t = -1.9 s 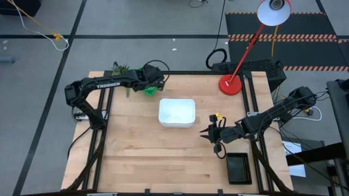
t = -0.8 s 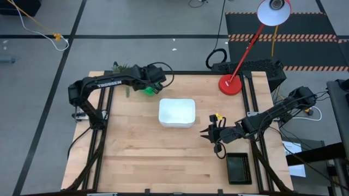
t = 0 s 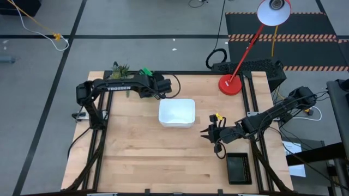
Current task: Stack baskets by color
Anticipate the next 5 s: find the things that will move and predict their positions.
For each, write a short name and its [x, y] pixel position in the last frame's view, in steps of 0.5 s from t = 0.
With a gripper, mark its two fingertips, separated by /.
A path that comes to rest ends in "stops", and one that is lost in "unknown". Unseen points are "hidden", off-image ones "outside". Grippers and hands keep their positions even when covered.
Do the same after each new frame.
robot's left gripper: [150, 80]/[150, 80] [152, 84]/[153, 85] [151, 83]/[153, 86] [140, 88]/[140, 91] [142, 88]/[139, 93] [141, 89]/[140, 92] [142, 92]/[142, 92] [143, 92]/[143, 94] [142, 86]/[143, 93] [149, 97]/[150, 102] [149, 108]/[150, 110]
robot's right gripper: [200, 135]/[200, 132] [201, 136]/[200, 133] [201, 136]/[201, 133] [203, 137]/[202, 134] [203, 139]/[203, 136] [203, 139]/[203, 136] [203, 139]/[202, 136] [203, 139]/[202, 136] [202, 139]/[202, 136] [212, 138]/[212, 137] [214, 136]/[214, 136]

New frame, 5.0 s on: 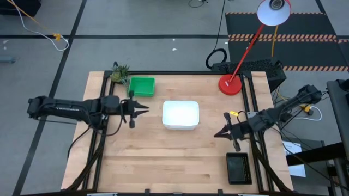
robot's left gripper: [149, 108]/[150, 110] [147, 109]/[147, 109] [145, 107]/[145, 107] [145, 108]/[145, 109] [145, 107]/[145, 108] [145, 107]/[145, 108] [142, 107]/[142, 108] [141, 111]/[141, 111] [138, 112]/[138, 112] stops
robot's right gripper: [214, 136]/[214, 136] [217, 130]/[217, 130] [218, 128]/[218, 128] [220, 121]/[220, 121] [219, 117]/[219, 117] [219, 113]/[219, 113] stops

